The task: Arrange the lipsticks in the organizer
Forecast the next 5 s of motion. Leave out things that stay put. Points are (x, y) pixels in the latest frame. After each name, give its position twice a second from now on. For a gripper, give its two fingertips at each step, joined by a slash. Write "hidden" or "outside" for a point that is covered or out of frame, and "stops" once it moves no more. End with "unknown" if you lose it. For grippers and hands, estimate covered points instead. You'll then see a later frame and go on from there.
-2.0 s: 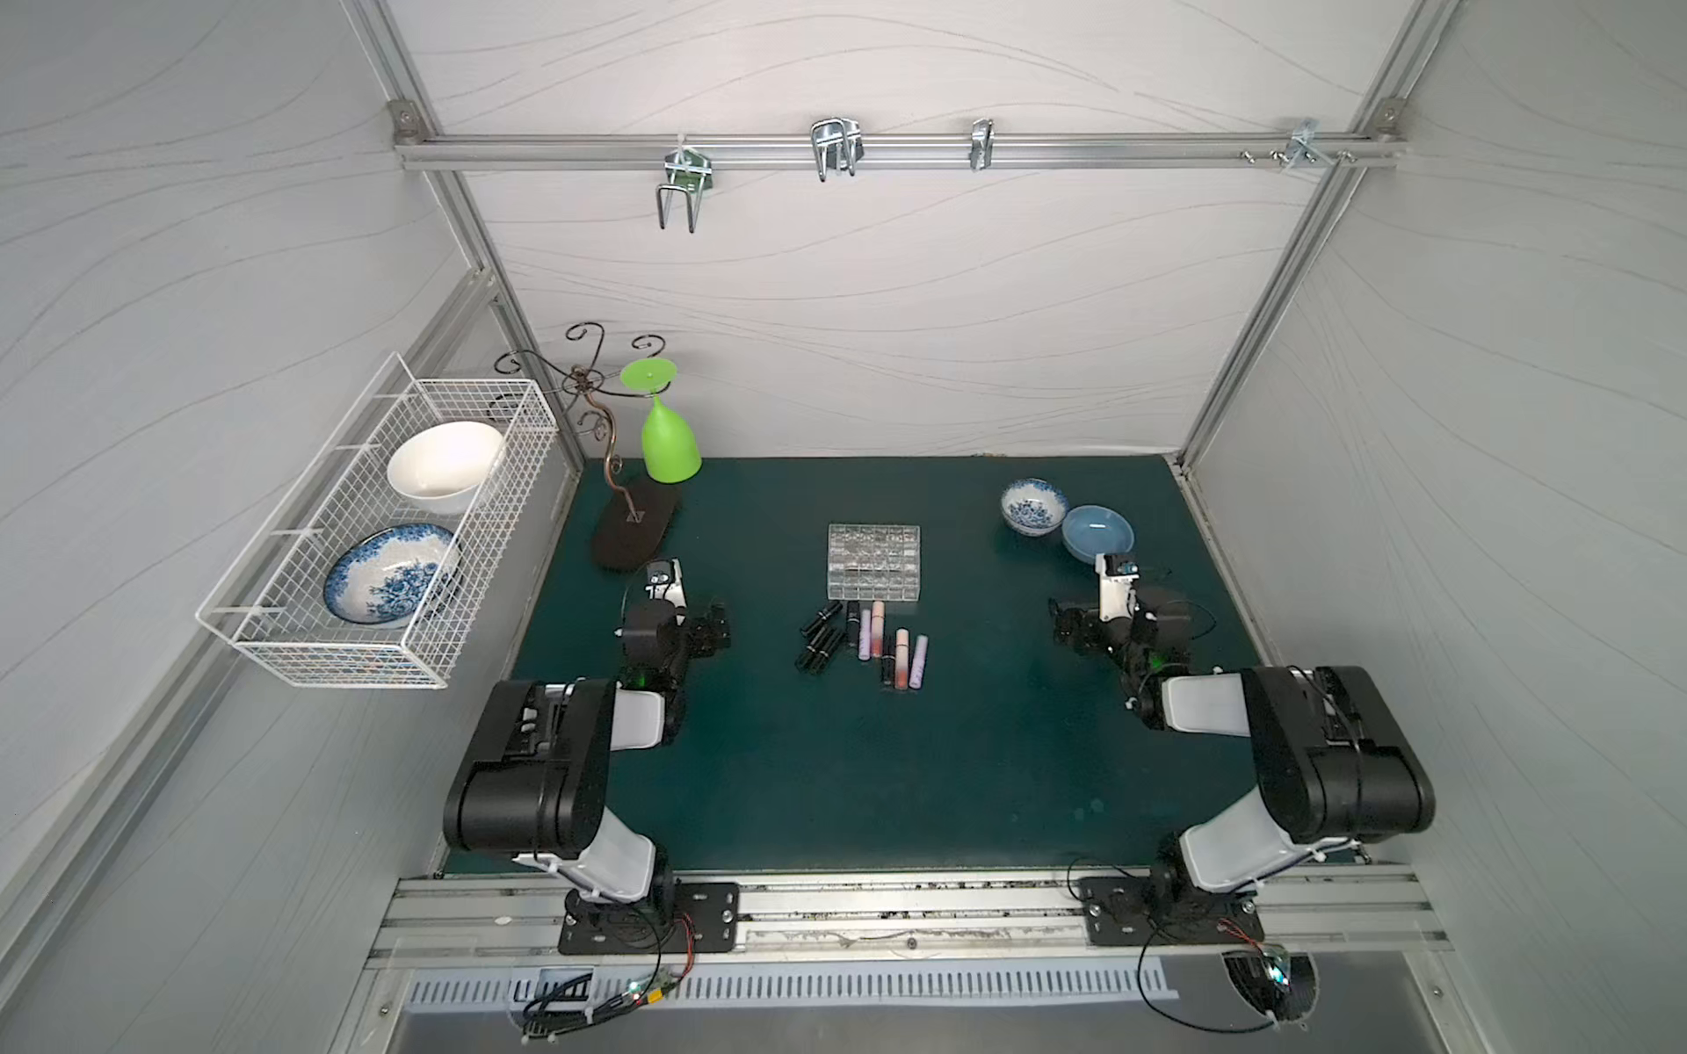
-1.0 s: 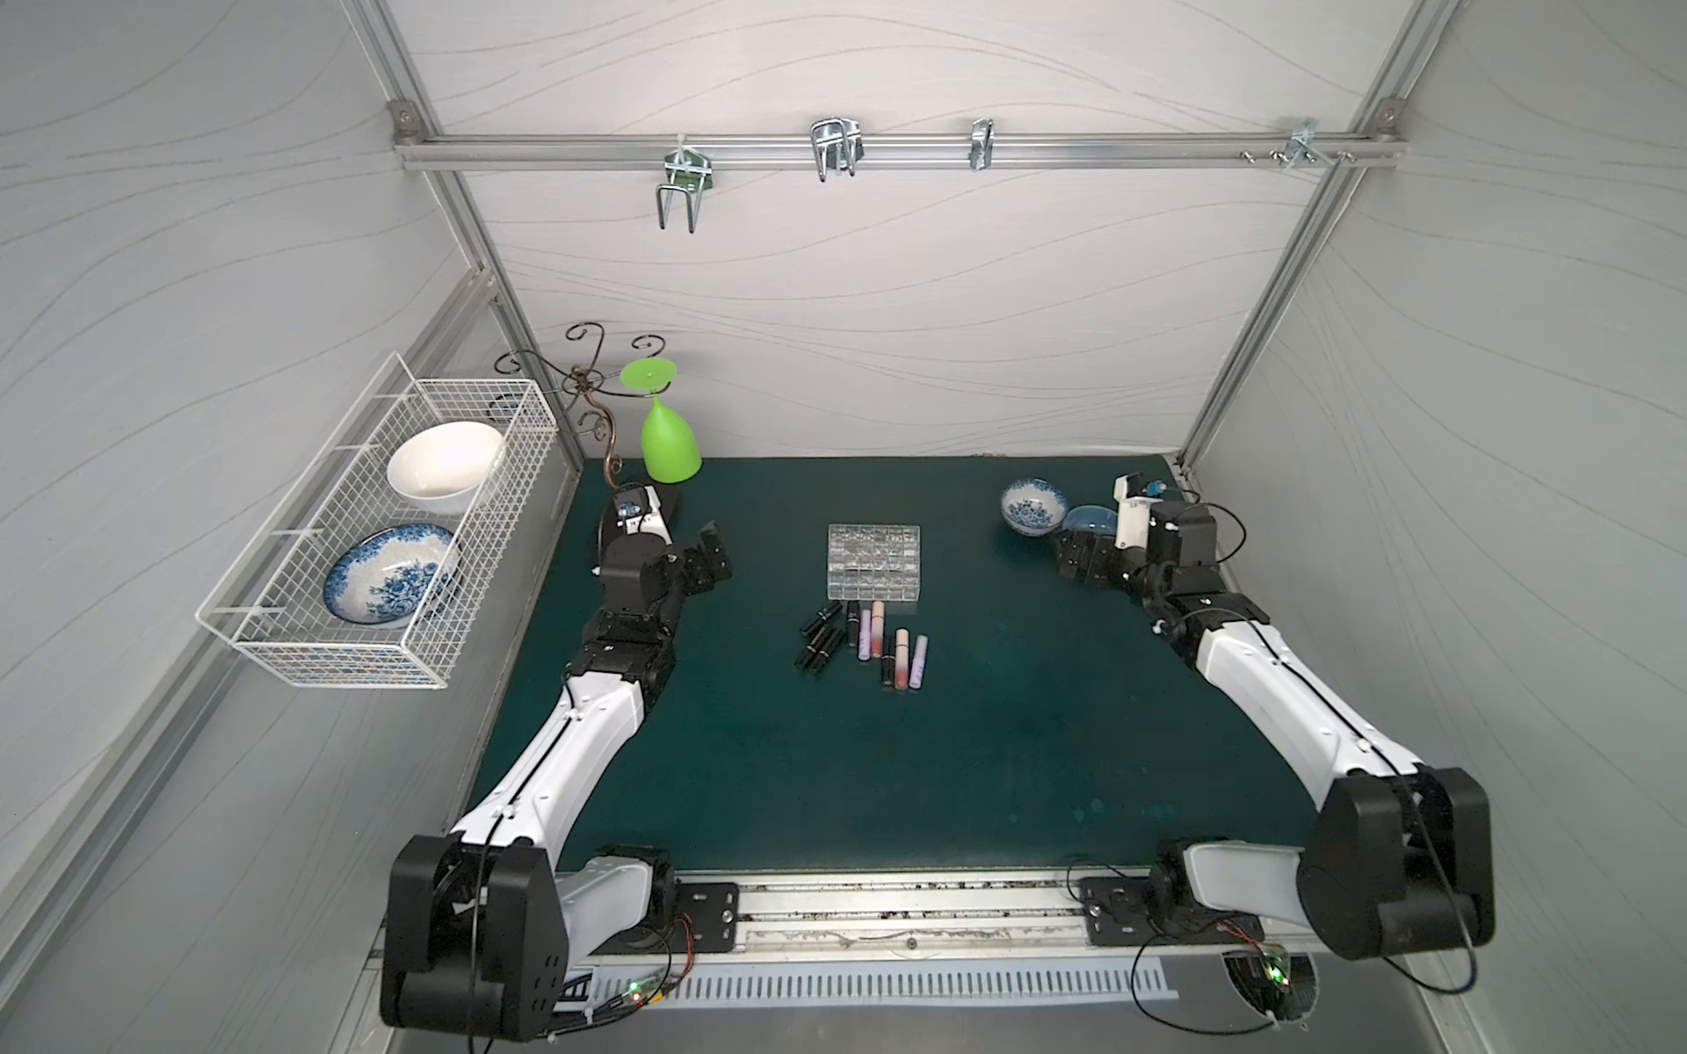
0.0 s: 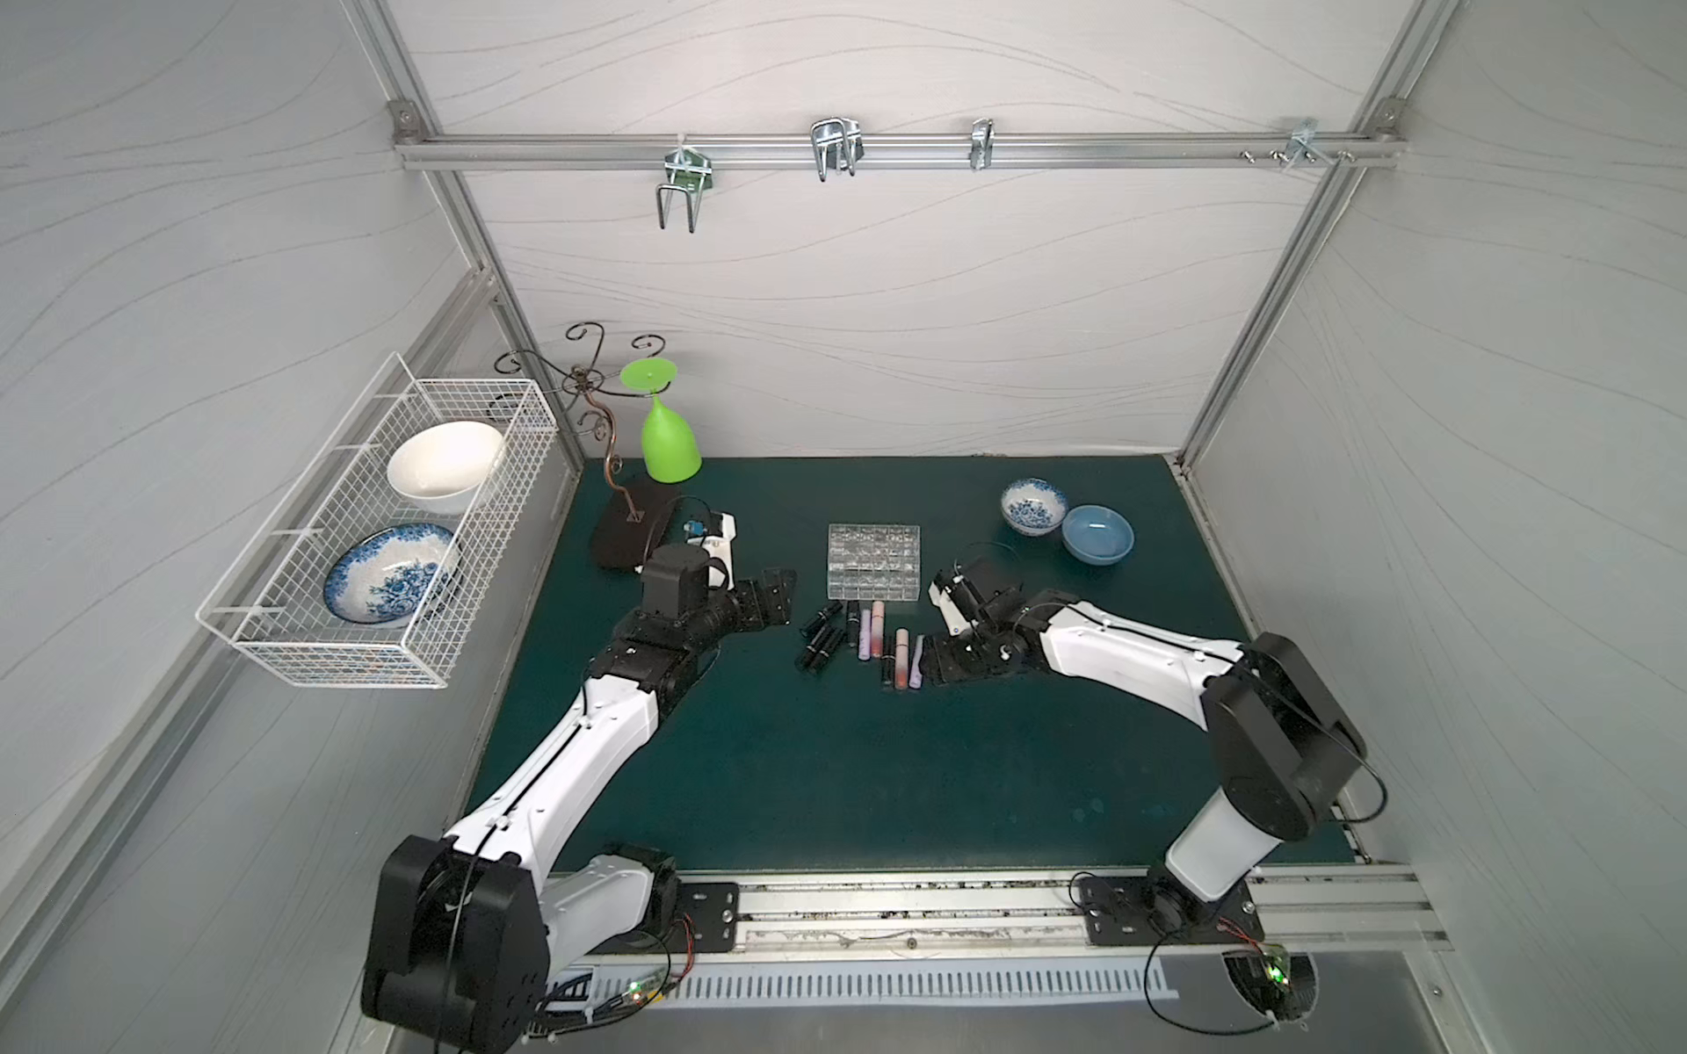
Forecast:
lavender lipstick: (917, 661) (917, 661) hidden hidden hidden (941, 614) (926, 622) (912, 636) (912, 638) (912, 640) (876, 609)
left gripper: (791, 614)/(791, 577) (796, 617)/(796, 580) (798, 618)/(799, 581) (799, 619)/(801, 582) (805, 615)/(807, 580) (850, 585)/(853, 565) (891, 588)/(891, 571) (909, 603)/(910, 587) (904, 615)/(907, 602) (902, 616)/(907, 605) (868, 596)/(877, 589)
right gripper: (931, 680)/(925, 651) (923, 680)/(909, 659) (924, 678)/(908, 664) (925, 677)/(907, 667) (930, 673)/(917, 665) (943, 643)/(936, 631) (930, 642)/(926, 631) (917, 656)/(915, 646) (918, 653)/(915, 641) (919, 646)/(917, 631) (952, 626)/(951, 611)

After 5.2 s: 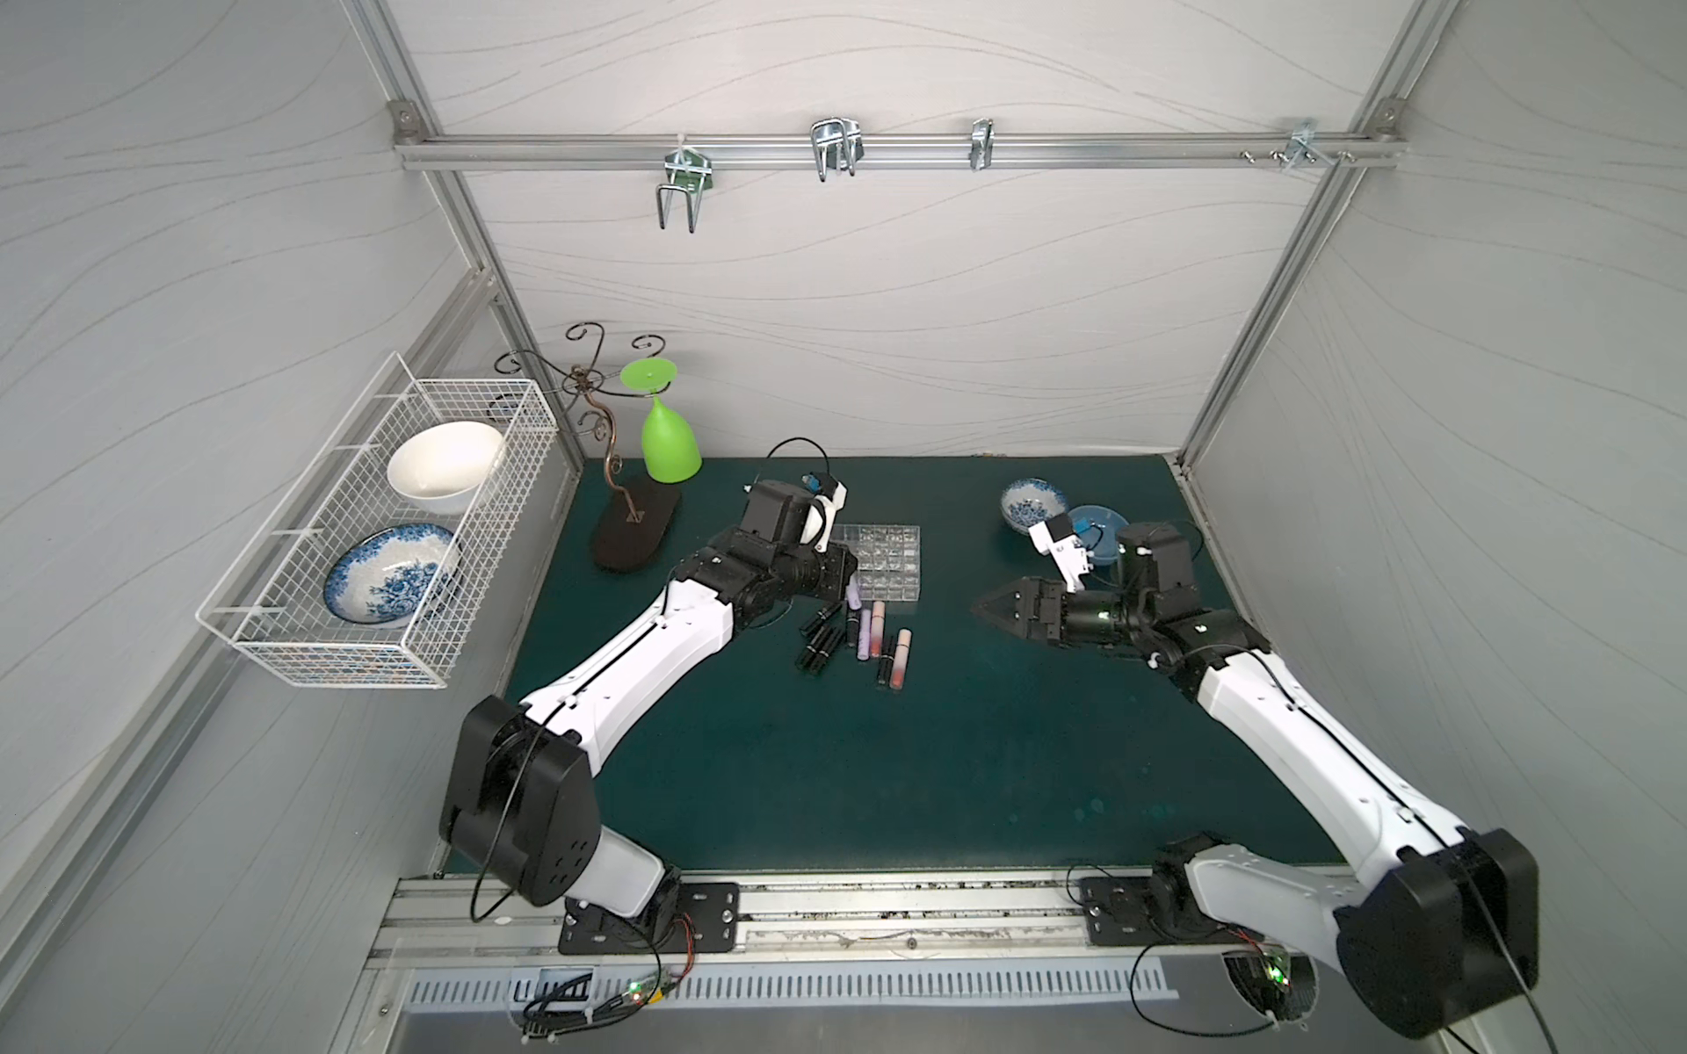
lavender lipstick: (851, 588) hidden hidden hidden hidden hidden hidden hidden hidden (836, 548) (836, 548)
left gripper: (846, 582)/(857, 577) (841, 556)/(857, 553) (843, 553)/(859, 551) (836, 556)/(851, 553) (833, 557)/(849, 555) (830, 559)/(846, 556) (825, 562)/(849, 561) (825, 581)/(854, 581) (833, 623)/(862, 625) (842, 653)/(872, 657) (850, 661)/(880, 667)
right gripper: (973, 614)/(973, 601) (967, 632)/(967, 609) (959, 635)/(962, 609) (959, 638)/(962, 611) (953, 642)/(956, 615) (946, 646)/(949, 619) (933, 654)/(934, 626) (932, 658)/(932, 629) (950, 657)/(948, 626) (966, 656)/(964, 626) (970, 656)/(968, 627)

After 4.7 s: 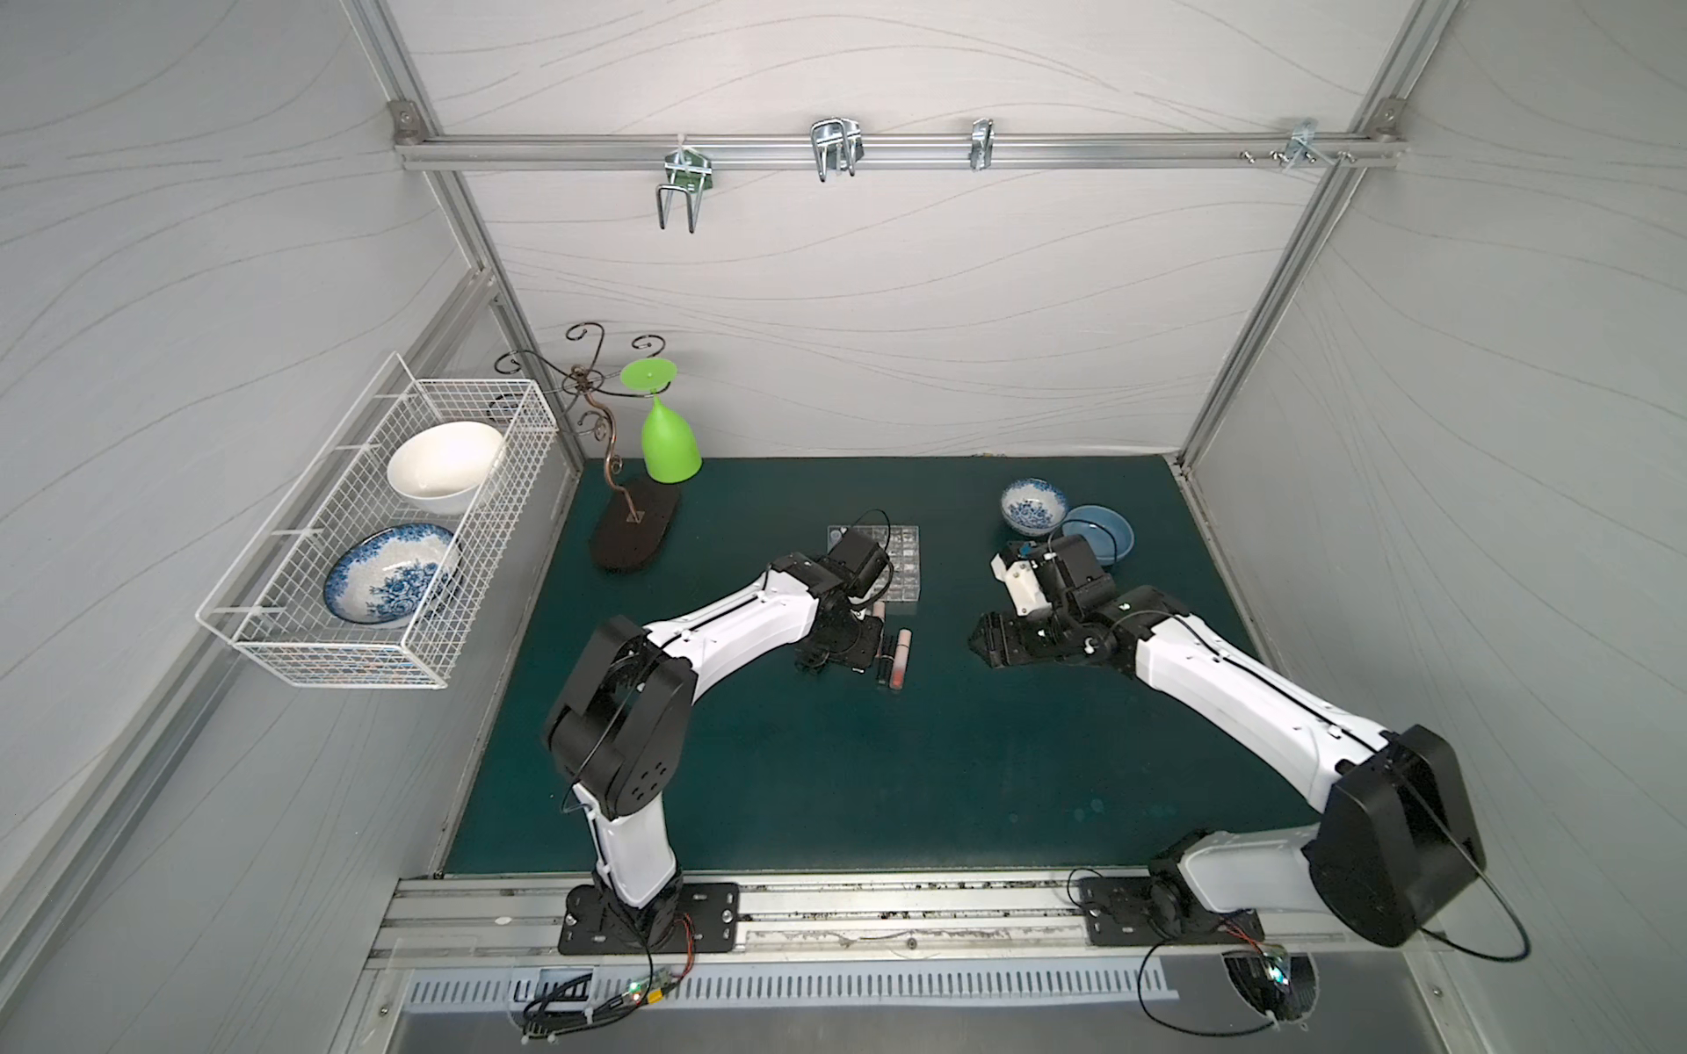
lavender lipstick: hidden hidden hidden hidden hidden hidden hidden hidden hidden (883, 603) (917, 606)
coral pink lipstick: (899, 659) (899, 659) (899, 659) (899, 659) (899, 659) (902, 660) (918, 662) (935, 666) stops
left gripper: (846, 661)/(878, 667) (852, 661)/(882, 667) (856, 659)/(885, 665) (857, 659)/(884, 663) (855, 658)/(882, 660) (854, 654)/(879, 657) (859, 651)/(875, 653) (859, 651)/(875, 653) (861, 642)/(877, 645) (870, 630)/(884, 628) (906, 633)/(911, 624)
right gripper: (973, 656)/(970, 627) (969, 656)/(966, 627) (966, 656)/(963, 627) (965, 656)/(962, 627) (965, 656)/(962, 627) (963, 656)/(962, 627) (962, 658)/(962, 629) (958, 692)/(955, 658) (942, 696)/(939, 662) (943, 666)/(938, 638) (940, 602)/(936, 586)

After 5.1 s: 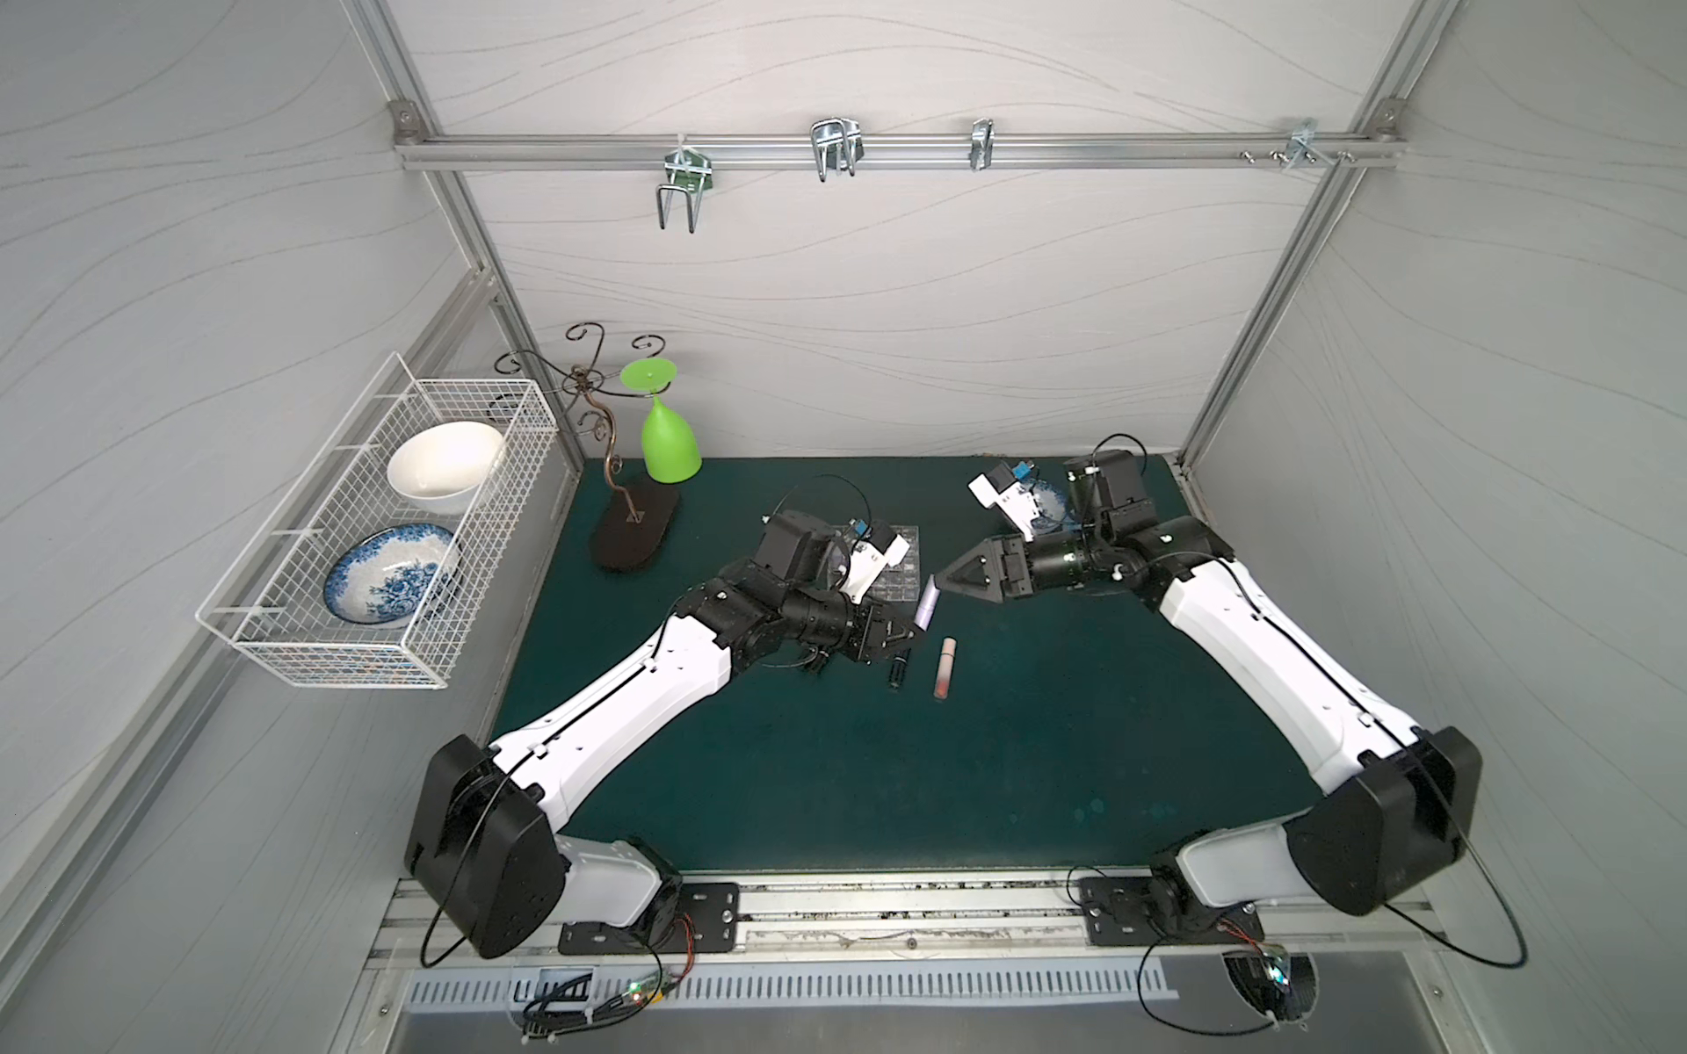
lavender lipstick: (925, 606) (931, 611) (925, 606) (882, 584) (856, 564) (848, 552) stops
left gripper: (915, 635)/(917, 624) (920, 640)/(923, 630) (915, 635)/(917, 624) (857, 639)/(858, 609) (817, 639)/(817, 600) (801, 637)/(801, 595) stops
right gripper: (938, 588)/(936, 574) (933, 598)/(931, 588) (931, 593)/(928, 582) (885, 573)/(880, 563) (862, 558)/(851, 546) stops

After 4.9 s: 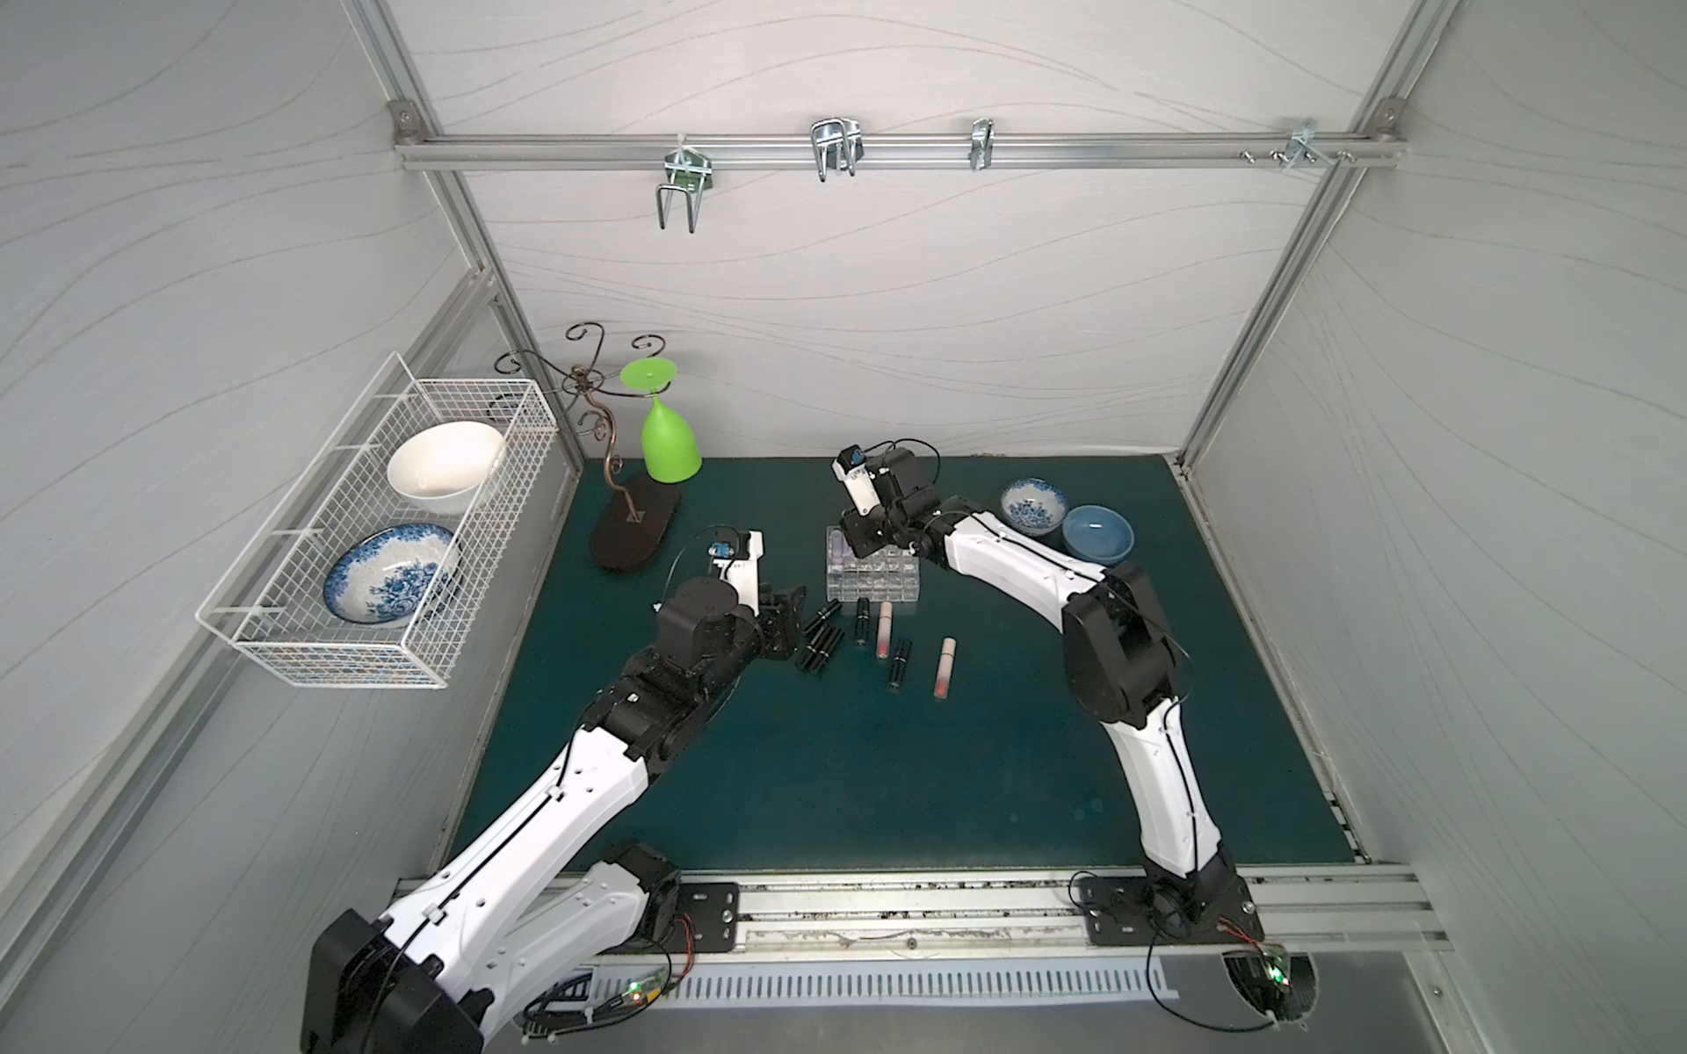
left gripper: (801, 635)/(804, 593) (808, 637)/(811, 595) (854, 638)/(858, 602) (888, 665)/(902, 633) (905, 679)/(925, 658) (919, 687)/(944, 679) (928, 688)/(954, 685) (934, 684)/(954, 679) (939, 684)/(956, 677) stops
right gripper: (857, 551)/(843, 540) (859, 562)/(839, 545) (939, 579)/(927, 552) (964, 652)/(957, 623) (987, 659)/(982, 631) (1014, 646)/(1011, 619) (1023, 640)/(1020, 614) (1023, 638)/(1020, 614) (1014, 639)/(1011, 617) (999, 640)/(995, 622) (984, 642)/(979, 628)

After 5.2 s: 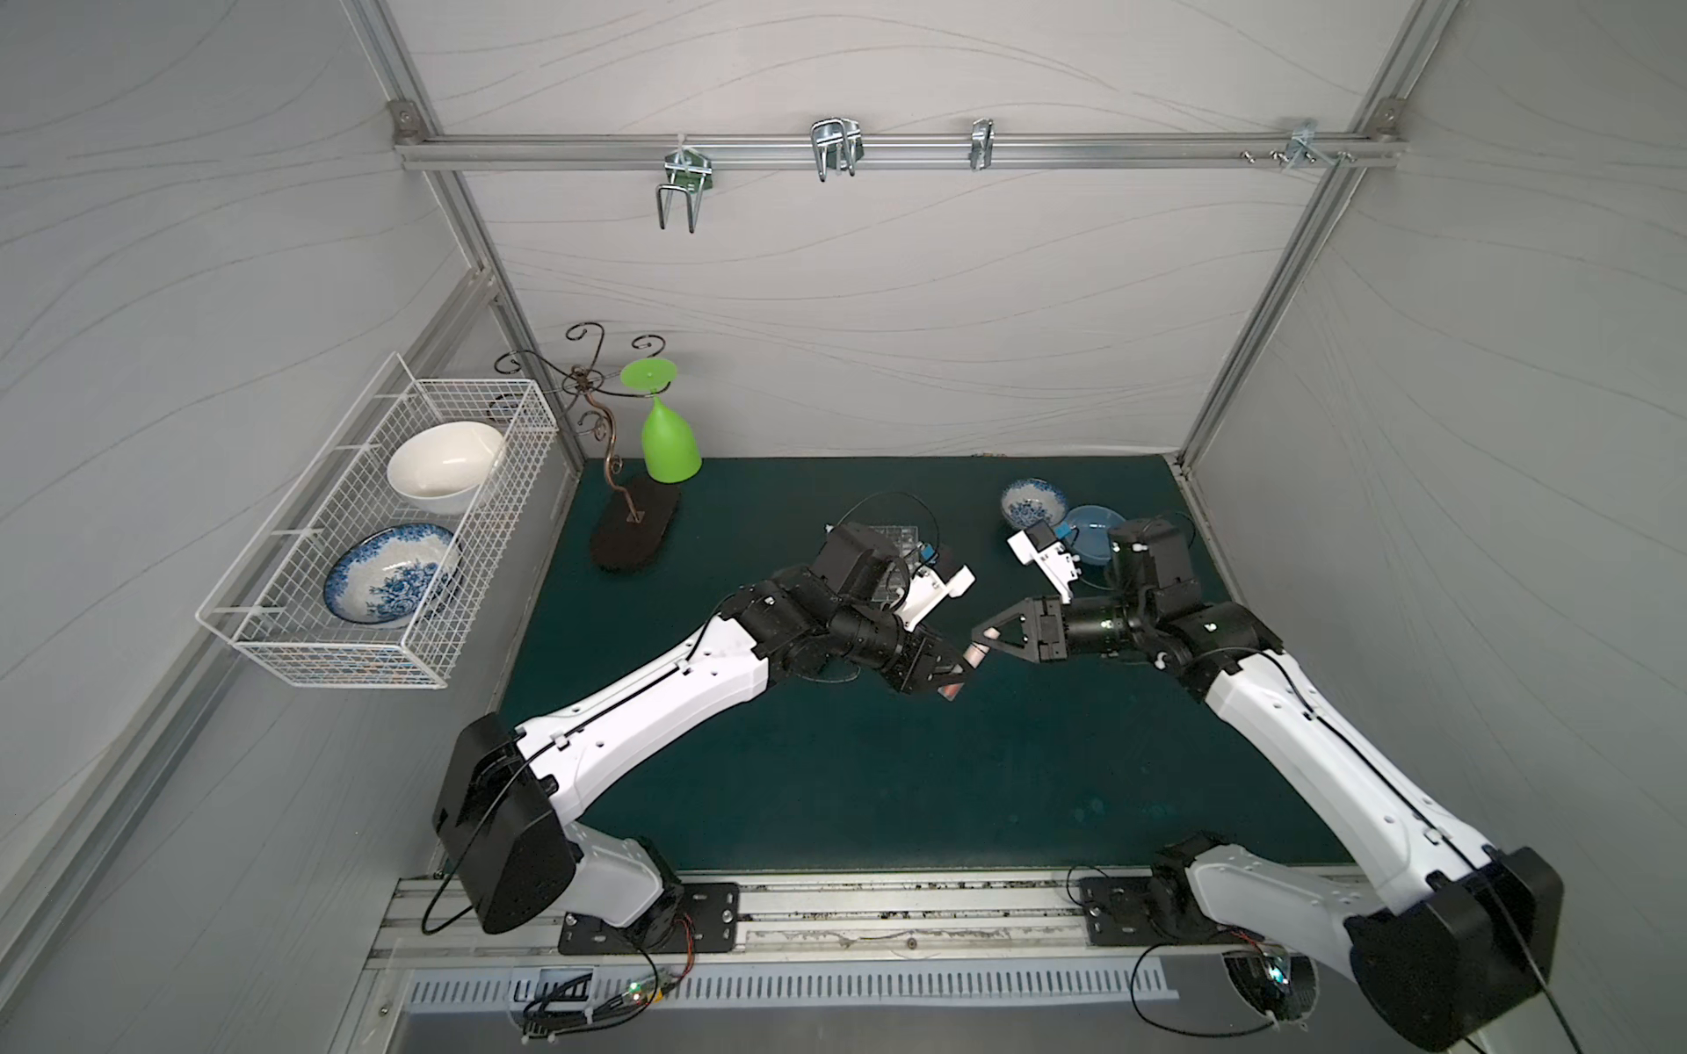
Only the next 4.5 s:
coral pink lipstick: (967, 664) (925, 619) (883, 574) (877, 568) (871, 562) (865, 556) (867, 564) (880, 672) stops
left gripper: (952, 690)/(962, 677) (891, 676)/(901, 651) (830, 661)/(841, 624) (825, 660)/(836, 622) (820, 658)/(830, 619) (814, 656)/(825, 617) (825, 659)/(836, 622) (849, 648)/(862, 609) (854, 706)/(873, 672) (861, 697)/(889, 686)
right gripper: (978, 643)/(973, 630) (932, 603)/(924, 592) (886, 564)/(875, 553) (880, 559)/(869, 548) (875, 555)/(863, 543) (870, 551)/(857, 538) (878, 561)/(859, 545) (904, 564)/(886, 543) (967, 561)/(957, 532) (974, 577)/(964, 548)

